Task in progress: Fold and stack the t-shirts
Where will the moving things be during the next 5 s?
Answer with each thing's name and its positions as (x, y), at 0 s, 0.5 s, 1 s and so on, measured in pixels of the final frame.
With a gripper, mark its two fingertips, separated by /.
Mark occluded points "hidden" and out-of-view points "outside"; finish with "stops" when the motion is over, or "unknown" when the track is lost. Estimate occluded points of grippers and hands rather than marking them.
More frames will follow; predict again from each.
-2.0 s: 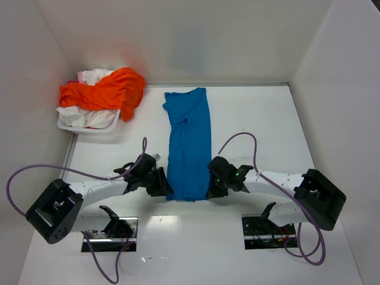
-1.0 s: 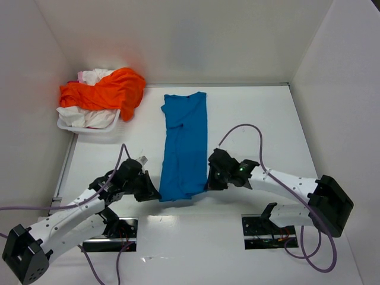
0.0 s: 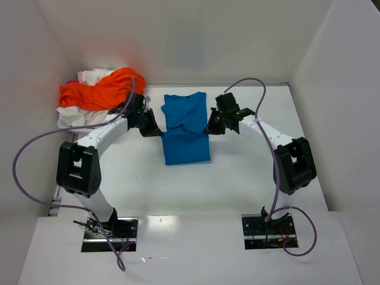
robot's left gripper: (162, 134)/(162, 134) (165, 132)/(165, 132) (163, 127)/(166, 126) (158, 121)/(169, 117) (168, 123)/(174, 122) (174, 135)/(179, 135) (173, 123)/(178, 122) (167, 118)/(177, 117) (157, 131)/(173, 129) (157, 157)/(172, 155) (161, 156)/(173, 154)
robot's right gripper: (205, 132)/(205, 132) (202, 128)/(202, 128) (203, 126)/(203, 127) (202, 117)/(209, 120) (204, 109)/(204, 109) (198, 128)/(198, 128) (194, 123)/(194, 123) (202, 113)/(202, 113) (207, 127)/(222, 132) (202, 150)/(216, 153) (205, 153)/(213, 154)

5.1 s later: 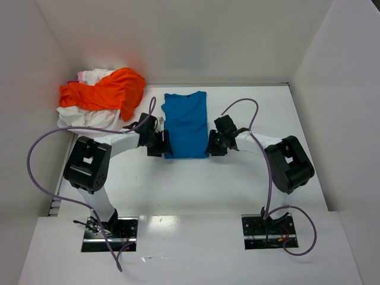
blue t-shirt: (186, 125) (186, 125) (188, 129) (186, 134) (187, 138) (190, 137) (190, 136) (188, 135) stops
robot's left gripper: (162, 156)/(173, 154) (169, 154)/(169, 154) (170, 158)/(170, 158) (170, 152)/(170, 152) (169, 136)/(169, 136) (171, 138)/(171, 138) (167, 135)/(167, 135) (156, 121)/(168, 115) (165, 140)/(171, 137) (175, 142)/(175, 142) (176, 148)/(176, 147)
robot's right gripper: (206, 153)/(211, 154) (207, 154)/(207, 154) (209, 157)/(209, 157) (209, 144)/(209, 144) (210, 128)/(210, 128) (208, 118)/(208, 118) (200, 113)/(200, 113) (194, 106)/(203, 109) (201, 107)/(201, 107) (199, 120)/(199, 120) (193, 112)/(194, 112)

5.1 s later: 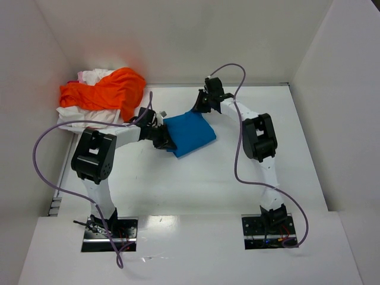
robot's left gripper: (176, 148)/(176, 148) (172, 148)/(176, 146) (174, 125)/(174, 125) (169, 126)/(169, 126) (164, 122)/(167, 121) (167, 126)/(171, 125) (173, 144)/(173, 144) (169, 149)/(169, 149) (159, 137)/(168, 134) stops
robot's right gripper: (193, 110)/(193, 110) (194, 110)/(194, 110) (200, 119)/(200, 119) (203, 130)/(203, 130) (206, 128)/(207, 128) (217, 132)/(217, 133) (215, 140)/(215, 140) (205, 153)/(205, 153) (210, 135)/(222, 140) (205, 134)/(219, 140) (203, 135)/(214, 140)

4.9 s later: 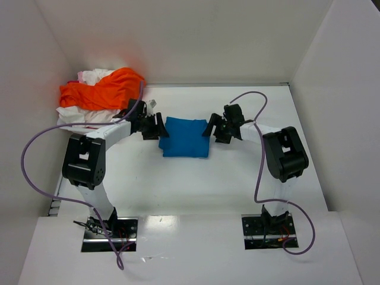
blue t-shirt: (185, 137) (184, 137) (207, 124) (230, 110) (261, 105) (271, 107) (273, 108) (273, 108) (273, 108) (273, 106) (273, 103)
robot's left gripper: (159, 138)/(168, 136) (156, 137)/(166, 134) (147, 129)/(158, 126) (146, 131)/(157, 129) (146, 131)/(156, 129) (144, 126)/(158, 123) (143, 123)/(157, 121) (140, 120)/(155, 118) (139, 120)/(154, 118) (135, 118)/(150, 116) (135, 116)/(150, 113)
robot's right gripper: (203, 135)/(215, 140) (197, 136)/(205, 139) (203, 133)/(203, 133) (244, 106)/(244, 106) (280, 106)/(280, 106) (284, 111)/(297, 112) (264, 100)/(282, 104) (259, 125)/(263, 126) (277, 131)/(277, 132) (288, 128)/(289, 128) (291, 120)/(294, 121)

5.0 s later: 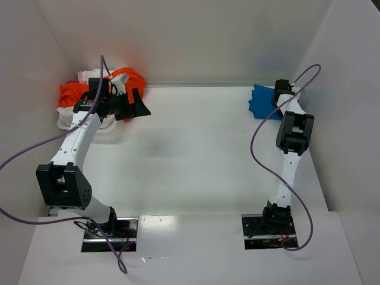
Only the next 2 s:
robot's left gripper: (135, 116)/(150, 113) (133, 111)/(148, 109) (105, 85)/(127, 84) (117, 84)/(136, 83) (120, 98)/(138, 97)
robot's right gripper: (291, 120)/(293, 121) (277, 114)/(294, 121) (233, 90)/(251, 93) (234, 90)/(252, 96) (256, 91)/(274, 99)

